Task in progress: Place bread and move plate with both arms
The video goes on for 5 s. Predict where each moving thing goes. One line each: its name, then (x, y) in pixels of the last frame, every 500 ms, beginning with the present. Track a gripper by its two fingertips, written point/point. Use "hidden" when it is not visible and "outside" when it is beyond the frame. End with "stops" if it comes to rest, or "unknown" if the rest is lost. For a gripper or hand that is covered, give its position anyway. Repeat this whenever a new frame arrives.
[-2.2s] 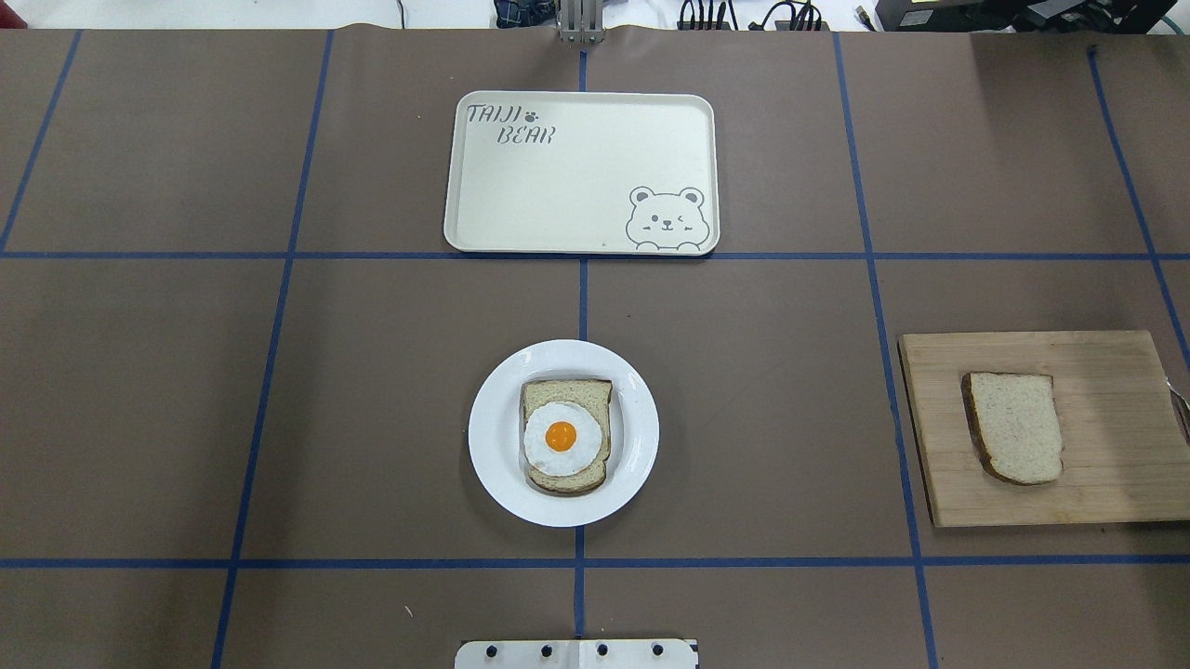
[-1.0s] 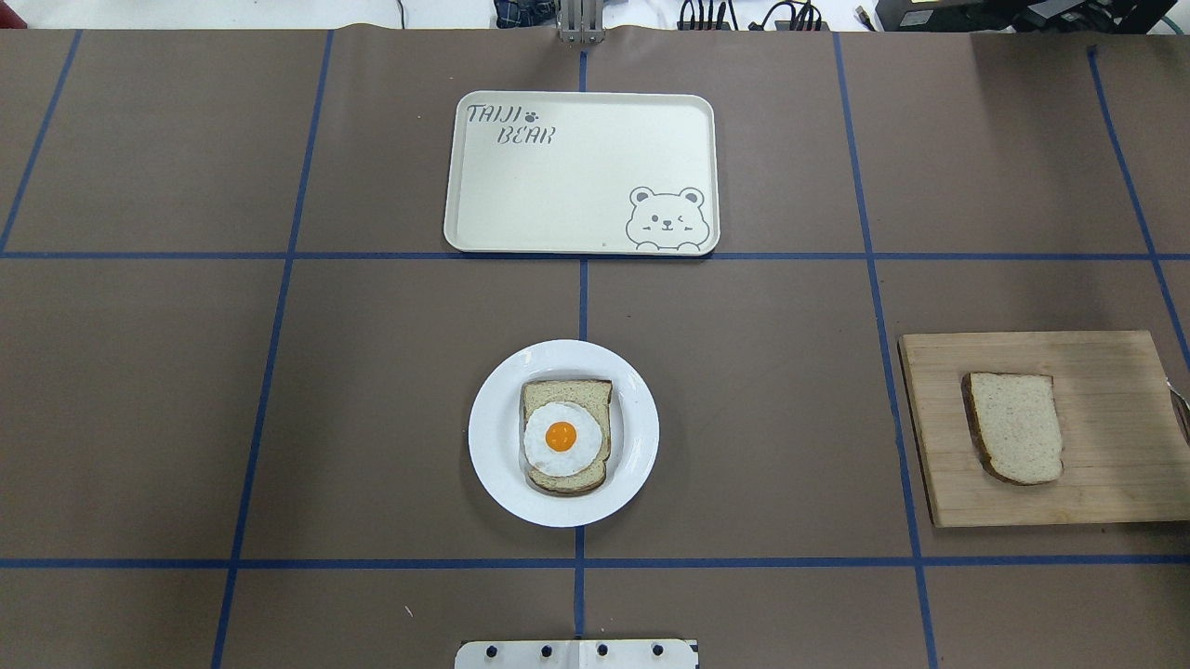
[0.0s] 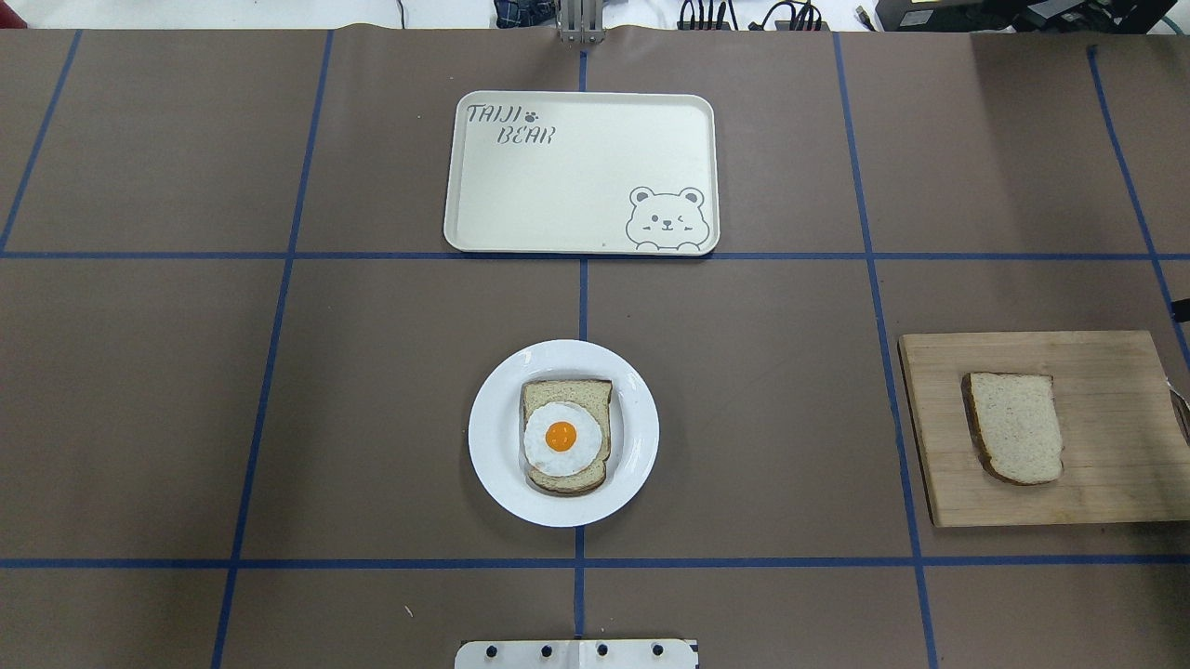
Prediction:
plain bread slice: (1013, 427) (1013, 427) (1013, 427) (1013, 427) (1013, 428) (1007, 431) (1012, 433) (1018, 406) (938, 382) (770, 385) (601, 388)
robot's right gripper: (1177, 313)/outside (1073, 371)/(1132, 379) (1032, 386)/(1075, 394) (1023, 386)/(1055, 392) (1025, 387)/(1053, 392) (1037, 389)/(1038, 389) (1038, 391)/(1039, 391) (1066, 362)/(1067, 362) (993, 290)/(993, 290) (798, 283)/(799, 284) (637, 340)/(638, 340)

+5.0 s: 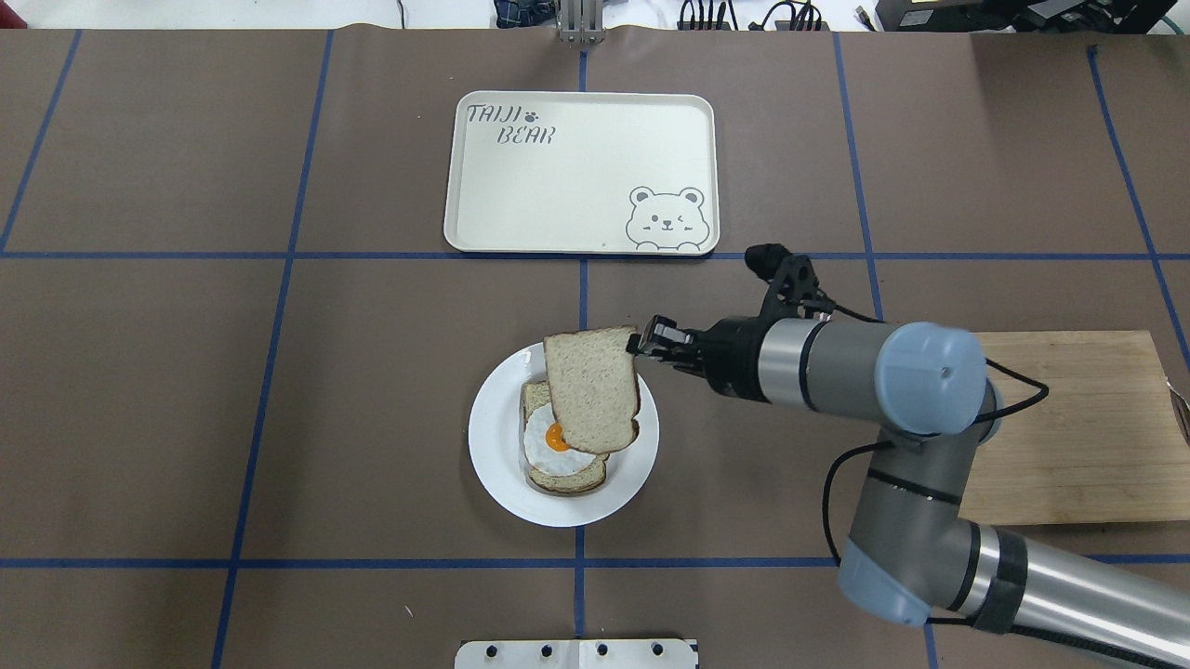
plain bread slice: (593, 388) (585, 404) (577, 419) (571, 431) stops
robot's left gripper: outside outside outside outside outside outside outside (74, 272)/(117, 262) (260, 345)/(304, 332) (396, 413)/(439, 400) (458, 422)/(480, 415)
robot's right gripper: (633, 344)/(634, 344) (594, 398)/(595, 399) (605, 394)/(606, 394) (611, 377)/(618, 380) (626, 303)/(681, 324) (771, 222)/(840, 231) (1027, 208)/(1099, 193) outside outside stops

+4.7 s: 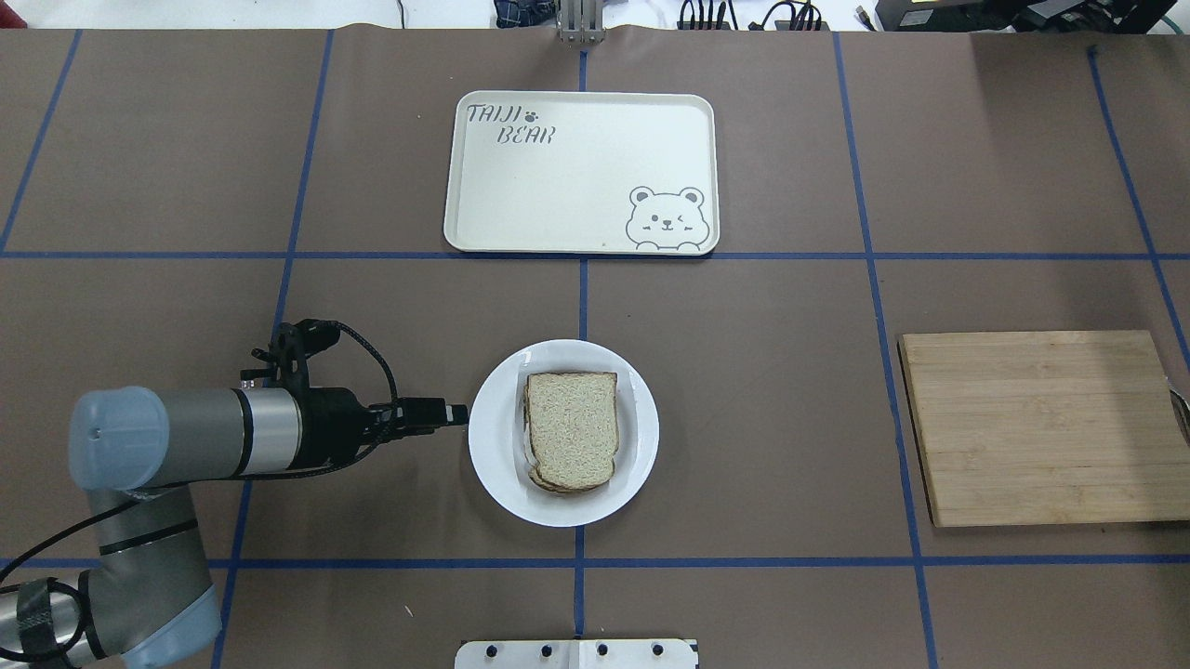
plain bread slice: (571, 431) (571, 431) (571, 431) (572, 431) (577, 431) (583, 433) (595, 439) (611, 425) (630, 354) (625, 233) (608, 188)
round white plate: (563, 433) (563, 433) (563, 433) (565, 433) (568, 433) (573, 434) (581, 437) (593, 423) (611, 359) (609, 246) (592, 202)
bread slice with egg: (565, 437) (565, 437) (565, 437) (567, 437) (572, 437) (576, 438) (583, 441) (594, 427) (611, 363) (607, 250) (591, 206)
fried egg: (562, 439) (562, 439) (562, 439) (563, 439) (568, 439) (573, 439) (581, 441) (592, 429) (610, 365) (607, 251) (592, 206)
robot's left gripper: (432, 423)/(467, 413) (461, 422)/(483, 415) (465, 430)/(485, 423) (481, 444)/(496, 439) (488, 450)/(500, 446) (496, 458)/(508, 455) (505, 459)/(508, 458) (518, 456)/(520, 455) (541, 405)/(543, 403) (554, 294)/(555, 292) (528, 194)/(529, 191)

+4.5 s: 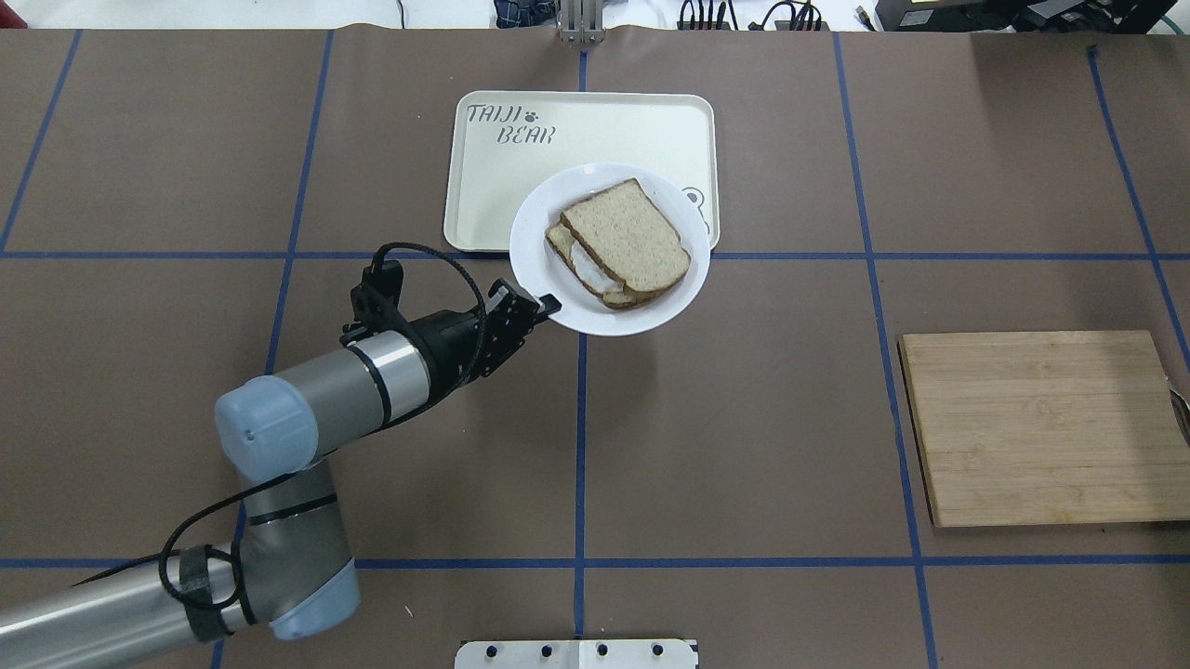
plain bread slice: (627, 236) (610, 191) (593, 146) (583, 126) stops
round white plate: (610, 249) (593, 205) (576, 160) (567, 141) stops
bread slice with egg: (608, 253) (592, 209) (577, 165) (569, 146) stops
fried egg: (608, 255) (593, 209) (578, 164) (571, 145) stops
robot's left gripper: (554, 303)/(555, 301) (529, 197)/(530, 194) (538, 183)/(539, 180) (542, 201)/(549, 182) (528, 240)/(559, 190) (506, 259)/(557, 225) (392, 230)/(460, 215) (127, 175)/(205, 208) outside outside outside

